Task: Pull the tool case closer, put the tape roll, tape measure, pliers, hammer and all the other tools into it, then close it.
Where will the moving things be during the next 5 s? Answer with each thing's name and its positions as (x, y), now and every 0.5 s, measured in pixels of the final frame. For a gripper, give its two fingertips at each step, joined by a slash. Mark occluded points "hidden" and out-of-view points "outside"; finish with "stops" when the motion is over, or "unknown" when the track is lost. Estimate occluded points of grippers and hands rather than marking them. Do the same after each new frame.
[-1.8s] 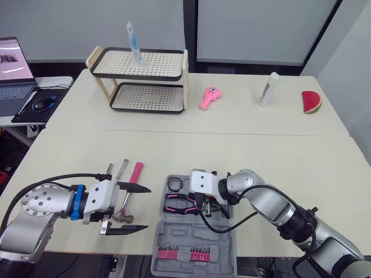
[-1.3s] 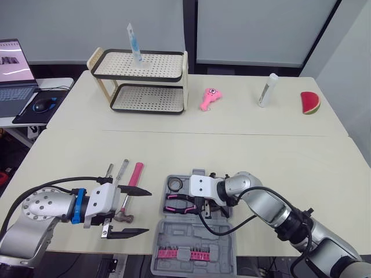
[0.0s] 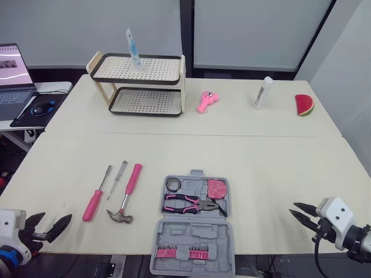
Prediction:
left gripper: (46, 213)/(72, 214) (48, 214)/(74, 217) (62, 198)/(87, 204) (87, 175)/(107, 181) (101, 170)/(119, 175) (109, 170)/(127, 174) (111, 169)/(129, 172) (110, 168)/(128, 172) (109, 168)/(127, 172) (107, 173)/(125, 176) (115, 172)/(132, 175)
right gripper: (293, 203)/(289, 209) (263, 181)/(259, 203) (234, 169)/(232, 201) (221, 171)/(220, 203) (219, 171)/(218, 203) (219, 172)/(219, 205) (219, 173)/(219, 206) (219, 171)/(217, 204) stops

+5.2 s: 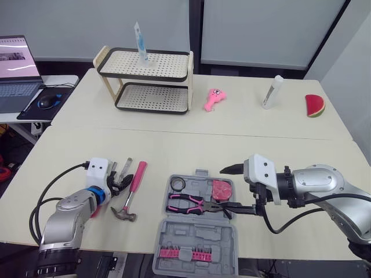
grey tool case: (197, 224) (197, 224) (197, 224) (197, 224) (197, 224) (198, 223) (201, 219) (204, 210) (208, 200) (208, 198) (208, 197)
left gripper: (117, 171)/(133, 174) (124, 187)/(137, 191) (131, 203)/(140, 208) (142, 215)/(147, 220) (162, 215)/(163, 217) (168, 214)/(170, 216) (171, 210)/(173, 212) (175, 202)/(177, 203) (179, 193)/(181, 195) (180, 190)/(181, 192) (180, 188)/(182, 190)
right gripper: (219, 172)/(217, 204) (236, 187)/(235, 213) (253, 202)/(252, 221) (261, 216)/(261, 227) (239, 222)/(239, 223) (231, 221)/(231, 223) (232, 217)/(232, 218) (234, 207)/(234, 208) (237, 197)/(237, 198) (237, 194)/(237, 196) (237, 193)/(237, 195)

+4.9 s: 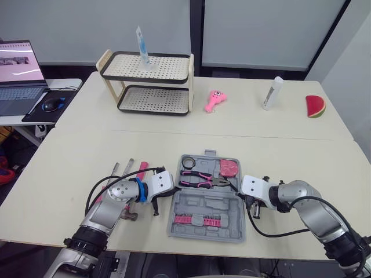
left gripper: (180, 188)/(181, 190) (181, 188)/(182, 190) (172, 181)/(173, 183) (122, 183)/(123, 185) (60, 193)/(70, 197) (50, 194)/(74, 204) (56, 190)/(80, 200) (86, 178)/(106, 184) (114, 170)/(130, 173) (117, 173)/(133, 174) (118, 173)/(130, 174)
right gripper: (237, 193)/(237, 195) (237, 193)/(237, 195) (253, 193)/(253, 195) (267, 187)/(267, 189) (280, 183)/(280, 191) (275, 175)/(274, 201) (259, 167)/(259, 200) (247, 163)/(247, 197) (244, 165)/(244, 198) (245, 170)/(245, 203) (246, 172)/(247, 205)

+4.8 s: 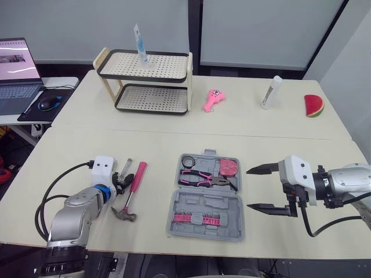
clear tester screwdriver: (121, 177) (117, 177) (125, 180) (149, 188) (154, 189) (155, 188) (156, 188) (154, 189) (153, 189) (157, 191) (161, 194)
left gripper: (118, 173)/(134, 174) (118, 173)/(125, 174) (127, 177)/(130, 178) (151, 184)/(154, 185) (155, 185)/(158, 186) (145, 185)/(160, 185) (137, 158)/(145, 180) (133, 181)/(158, 174) (139, 190)/(165, 182) (148, 191)/(166, 188) (157, 193)/(167, 192)
right gripper: (246, 173)/(246, 205) (247, 172)/(247, 204) (248, 173)/(248, 205) (248, 176)/(249, 209) (248, 177)/(249, 210) (248, 177)/(249, 210) (245, 175)/(244, 209) (237, 176)/(232, 208) (223, 175)/(215, 207) (221, 177)/(213, 209) (222, 180)/(214, 213)

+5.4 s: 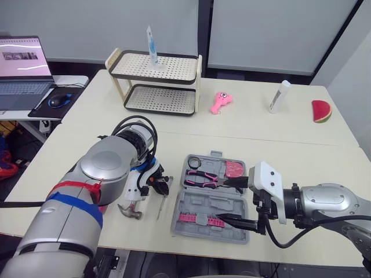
clear tester screwdriver: (165, 196) (154, 185) (147, 177) (144, 169) (135, 167) (143, 168) (160, 170) (173, 164) (169, 170) (157, 180) (161, 180)
left gripper: (164, 194)/(168, 195) (152, 185)/(157, 185) (144, 177)/(148, 177) (144, 171)/(147, 170) (138, 172)/(141, 170) (144, 172)/(148, 170) (159, 172)/(163, 170) (175, 169)/(178, 166) (176, 169)/(175, 173) (158, 179)/(159, 182) (162, 178)/(164, 181)
right gripper: (223, 182)/(216, 215) (223, 180)/(215, 213) (223, 179)/(215, 210) (223, 175)/(214, 205) (221, 175)/(212, 204) (220, 176)/(211, 205) (219, 177)/(211, 207) (218, 175)/(210, 204) (217, 174)/(209, 203) (216, 177)/(208, 205) (213, 177)/(206, 205)

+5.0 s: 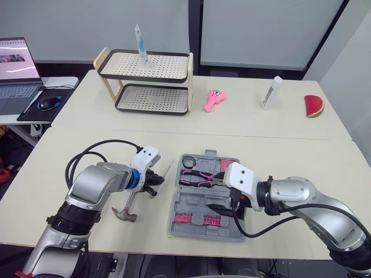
clear tester screwdriver: (161, 180) (160, 179) (159, 177) (159, 177) (160, 177) (148, 172) (174, 195) (189, 200) (199, 198) stops
left gripper: (162, 178)/(164, 181) (155, 173)/(162, 180) (149, 167)/(160, 179) (153, 168)/(164, 182) (159, 174)/(163, 179) (147, 172)/(150, 175) (172, 192)/(172, 197) (187, 197)/(186, 202) (197, 196)/(197, 201) (202, 195)/(202, 200) (203, 188)/(203, 204)
right gripper: (213, 177)/(206, 205) (213, 174)/(205, 203) (213, 172)/(204, 201) (212, 172)/(204, 201) (213, 173)/(204, 202) (214, 175)/(206, 203) (232, 184)/(227, 217) (238, 187)/(234, 220) (240, 188)/(236, 219) stops

